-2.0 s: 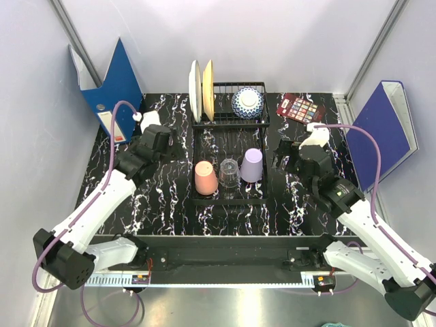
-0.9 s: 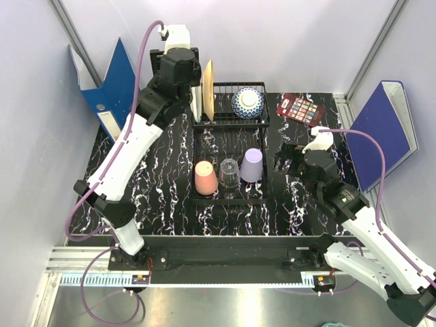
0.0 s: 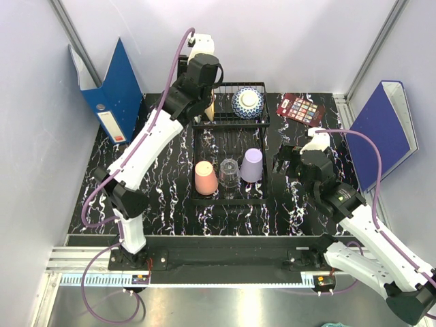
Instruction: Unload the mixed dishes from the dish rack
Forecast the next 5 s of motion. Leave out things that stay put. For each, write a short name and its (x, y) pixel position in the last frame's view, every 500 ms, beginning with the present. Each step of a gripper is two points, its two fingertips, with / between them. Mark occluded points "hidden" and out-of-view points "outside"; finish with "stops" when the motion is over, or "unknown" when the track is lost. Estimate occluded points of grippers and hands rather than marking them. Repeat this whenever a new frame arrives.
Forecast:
white plate with watermelon pattern: (196, 91) hidden hidden hidden hidden hidden (234, 110) (243, 113) (251, 115) (248, 117) (262, 117)
robot's left gripper: (184, 77)/(197, 77) (185, 88)/(192, 88) (188, 88)/(191, 89) (188, 87)/(192, 87) (181, 74)/(184, 74) (161, 71)/(165, 71) (202, 93)/(204, 93) (228, 105)/(229, 105) (233, 110)/(234, 111) (228, 108)/(229, 109) (193, 79)/(206, 76)
robot's right gripper: (274, 156)/(299, 158) (274, 157)/(299, 159) (273, 157)/(298, 160) (273, 158)/(298, 160) (273, 158)/(297, 160) (275, 156)/(299, 160) (287, 137)/(307, 137) (282, 138)/(296, 129) (258, 128)/(274, 124) (258, 120)/(259, 120) (266, 130)/(267, 129)

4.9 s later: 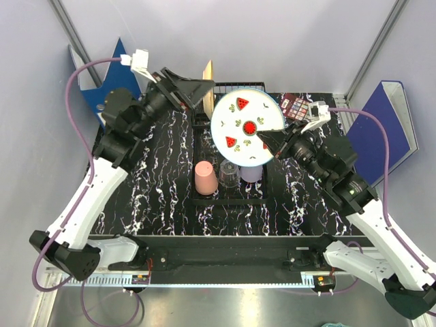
white plate with watermelon pattern: (248, 127) (338, 59) (335, 92) (310, 113) (303, 125) (302, 125) (303, 129) (303, 133) (300, 131) (298, 132) (300, 139)
robot's left gripper: (201, 83)/(213, 80) (155, 87)/(170, 86) (158, 117)/(176, 115) (169, 128)/(188, 125) (173, 131)/(191, 127) (173, 132)/(192, 127) (173, 133)/(192, 129) (175, 139)/(193, 135) (175, 141)/(193, 137) (176, 144)/(194, 139) (177, 145)/(195, 140)
robot's right gripper: (261, 131)/(263, 130) (343, 71)/(345, 72) (340, 101)/(341, 102) (315, 120)/(315, 122) (309, 131)/(310, 133) (308, 127)/(310, 133) (312, 131)/(315, 138) (313, 144)/(315, 147) (310, 146)/(310, 146) (306, 148)/(309, 153) (309, 155)/(313, 161)

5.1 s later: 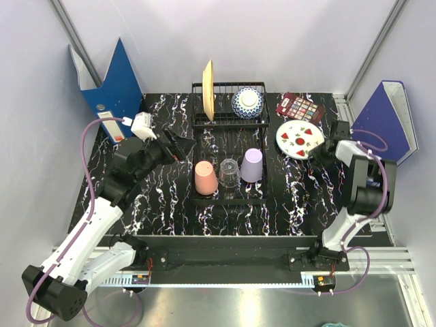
yellow plate with bird pattern: (208, 91) (208, 91) (208, 91) hidden hidden hidden hidden hidden (207, 75) (211, 78) (231, 100)
lavender cup: (252, 166) (252, 166) (252, 166) (252, 166) (252, 166) (242, 172) (239, 175) stops
black wire dish rack: (230, 144) (230, 144) (230, 144) (230, 144) (230, 144) (223, 147) (221, 149) stops
blue and white patterned bowl: (247, 103) (247, 103) (247, 103) (247, 103) (247, 103) (248, 108) (248, 111) stops
salmon pink cup: (206, 178) (206, 178) (206, 178) (206, 178) (206, 178) (194, 175) stops
clear drinking glass: (230, 173) (230, 173) (230, 173) (230, 173) (230, 173) (218, 175) (215, 177) stops
robot's left gripper: (177, 145)/(195, 141) (174, 138)/(193, 134) (188, 81)/(217, 84) (201, 87)/(221, 91) (202, 92)/(217, 94) (201, 95)/(202, 95) (200, 96)/(203, 96) (199, 96)/(201, 97) (194, 82)/(197, 82) (194, 84)/(197, 84) (218, 119)/(220, 118)
robot's right gripper: (310, 158)/(314, 163) (306, 149)/(311, 155) (279, 127)/(286, 129) (282, 133)/(290, 135) (281, 136)/(289, 138) (281, 136)/(289, 138) (281, 136)/(289, 138) (281, 136)/(289, 139) (281, 136)/(289, 138) (269, 127)/(285, 132) (266, 120)/(280, 122)

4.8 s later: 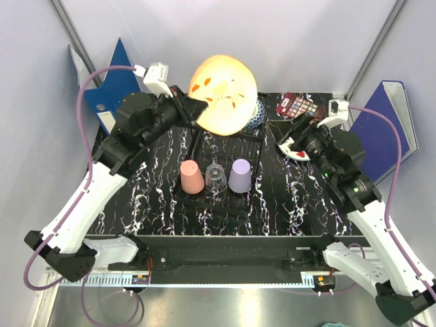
yellow plate with bird pattern: (223, 95) (239, 105) (244, 112) (248, 119) (267, 118) (312, 94) (315, 116) (306, 131) (303, 133) (301, 136) (301, 139)
robot's left gripper: (205, 102)/(207, 102) (222, 115)/(223, 114) (224, 119)/(225, 119) (222, 114)/(228, 113) (192, 88)/(203, 82) (180, 99)/(192, 97) (181, 120)/(195, 115) (182, 126)/(197, 121) (183, 129)/(197, 124) (184, 132)/(198, 126) (184, 133)/(198, 128)
robot's right gripper: (268, 121)/(285, 125) (259, 118)/(273, 120) (255, 118)/(258, 119) (260, 121)/(261, 121) (281, 126)/(282, 126) (327, 93)/(328, 94) (321, 127)/(322, 128) (316, 137)/(316, 139) (310, 142)/(311, 143) (308, 138)/(310, 144) (308, 144)/(313, 155)

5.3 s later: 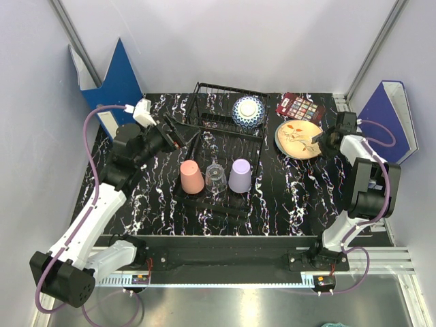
lavender cup: (240, 176) (240, 176) (240, 176) (240, 176) (240, 176) (239, 175) (238, 171) (246, 135) (237, 134) (224, 134) (220, 136)
robot's left gripper: (183, 134)/(198, 128) (181, 134)/(196, 128) (160, 144)/(180, 134) (161, 160)/(183, 151) (161, 160)/(184, 153) (160, 160)/(183, 153) (161, 164)/(183, 157) (172, 153)/(192, 147) (200, 129)/(202, 128) (208, 133)/(206, 135) (211, 138)/(211, 138)
robot's right gripper: (313, 143)/(320, 154) (309, 146)/(316, 157) (265, 131)/(278, 136) (269, 153)/(283, 157) (245, 171)/(264, 169) (234, 170)/(255, 166) (234, 171)/(249, 168) (248, 135)/(264, 133) (246, 130)/(249, 131) (237, 129)/(238, 131) (235, 134)/(237, 137)

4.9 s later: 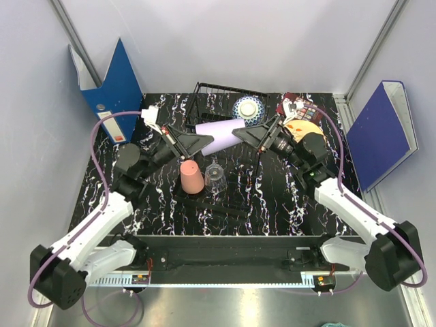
lavender cup: (220, 136) hidden (118, 146) (117, 158) (116, 162) (116, 160) (116, 160) hidden (112, 157) stops
robot's left gripper: (212, 136)/(212, 136) (146, 124)/(146, 124) (122, 137)/(122, 137) (123, 155)/(123, 155) (121, 152)/(122, 152) (113, 153)/(126, 140) (127, 146)/(146, 129) (139, 156)/(160, 142) (142, 159)/(162, 145) (145, 161)/(165, 148) (145, 162)/(165, 149)
robot's right gripper: (234, 131)/(235, 134) (256, 141)/(265, 142) (258, 153)/(270, 155) (261, 159)/(273, 161) (259, 160)/(272, 163) (257, 161)/(270, 164) (225, 177)/(244, 172) (211, 176)/(230, 169) (204, 170)/(223, 162) (204, 170)/(223, 162) (209, 183)/(229, 176)

